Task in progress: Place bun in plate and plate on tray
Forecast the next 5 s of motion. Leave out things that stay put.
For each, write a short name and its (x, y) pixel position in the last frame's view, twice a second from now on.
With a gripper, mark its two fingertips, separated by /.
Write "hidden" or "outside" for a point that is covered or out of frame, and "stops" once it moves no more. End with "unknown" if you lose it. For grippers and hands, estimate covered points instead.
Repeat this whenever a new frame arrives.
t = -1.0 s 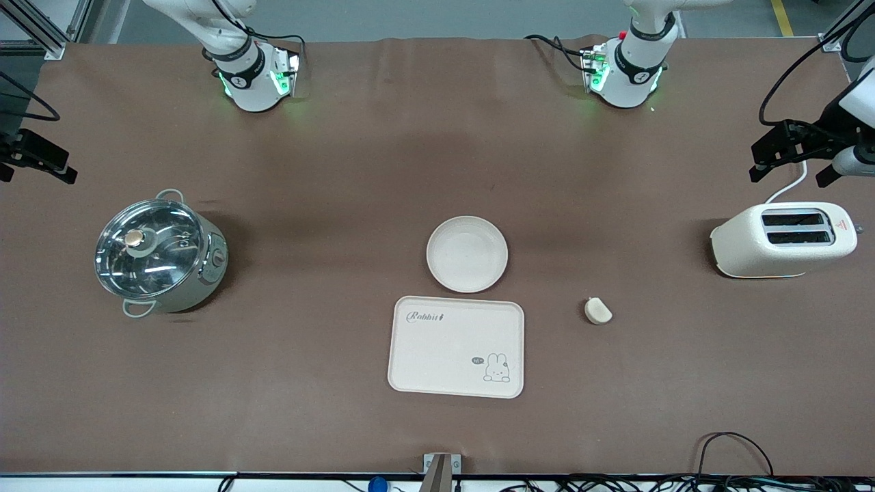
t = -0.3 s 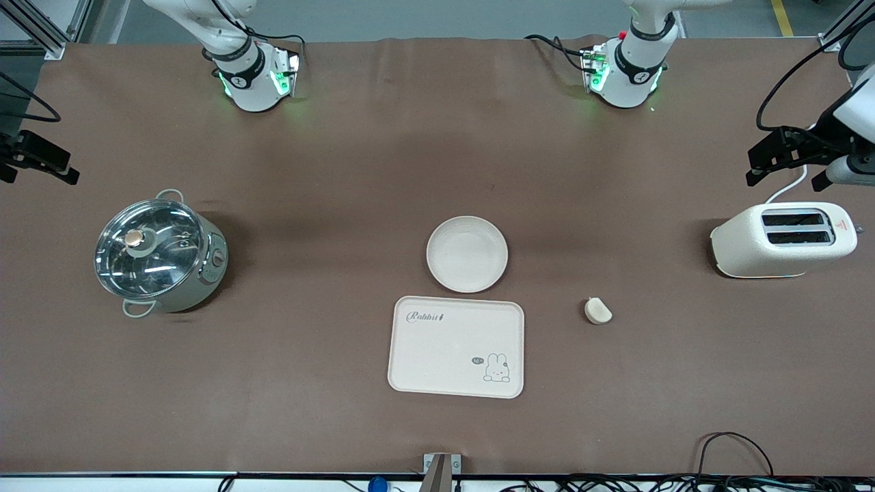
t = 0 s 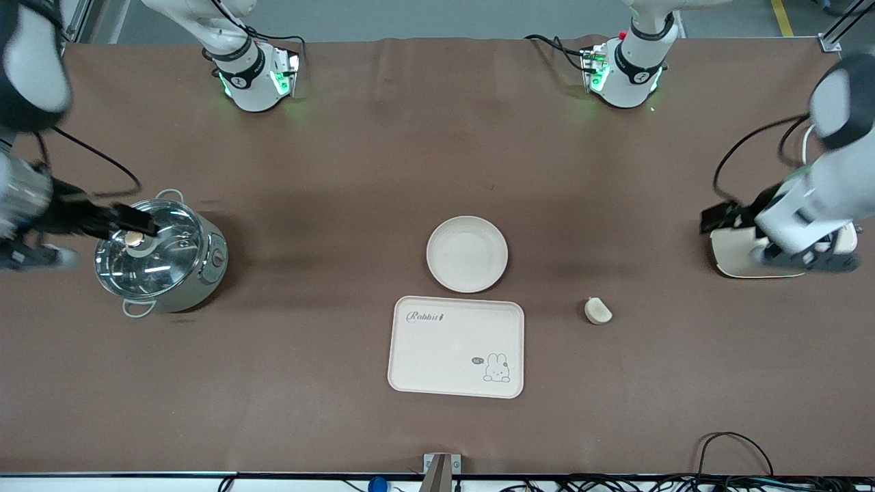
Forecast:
small pale bun: (597, 310) (597, 310) (597, 310) (592, 308) (554, 291) (492, 264) (479, 269) (476, 274) (472, 305) (474, 340) (472, 366)
round cream plate: (466, 254) (466, 254) (466, 254) (466, 254) (466, 254) (466, 254) (466, 254) (466, 254) (460, 279) (462, 314) (461, 340)
robot's left gripper: (705, 228)/(755, 232) (621, 298)/(661, 305) (591, 313)/(626, 317) (592, 314)/(608, 316) (557, 297)/(566, 296) (480, 256)/(492, 253) (476, 266)/(510, 256) (549, 274)/(592, 271) (670, 269)/(721, 274) (723, 207)/(786, 211) (745, 176)/(806, 181)
robot's right gripper: (108, 232)/(153, 230) (245, 272)/(280, 271) (324, 265)/(358, 264) (373, 248)/(407, 247) (402, 240)/(435, 240) (412, 248)/(442, 249) (425, 252)/(435, 252) (430, 253)/(434, 253) (423, 275)/(425, 275) (423, 303)/(425, 304) (424, 335)/(426, 336)

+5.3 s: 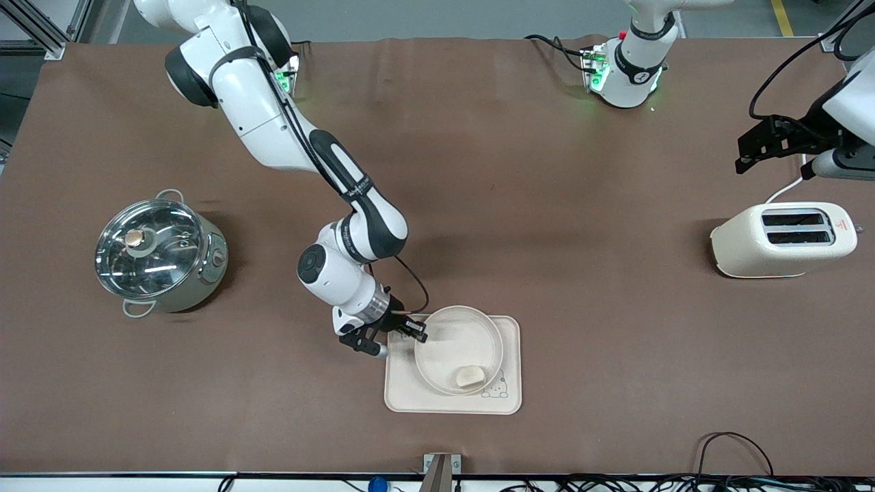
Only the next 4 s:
small pale bun: (469, 376) (473, 372) (463, 375) (455, 378) (447, 380) stops
round cream plate: (458, 350) (460, 346) (452, 349) (443, 352) (434, 354) stops
robot's left gripper: (739, 169)/(799, 174) (737, 168)/(796, 174) (739, 170)/(799, 175) (740, 170)/(800, 175) (745, 185)/(806, 191) stops
robot's right gripper: (423, 339)/(425, 339) (424, 337)/(427, 337) (417, 339)/(419, 340) (398, 342)/(415, 345) (360, 340)/(389, 348) (250, 316)/(285, 320) (185, 265)/(229, 265) (92, 208)/(141, 213) (54, 172)/(108, 178)

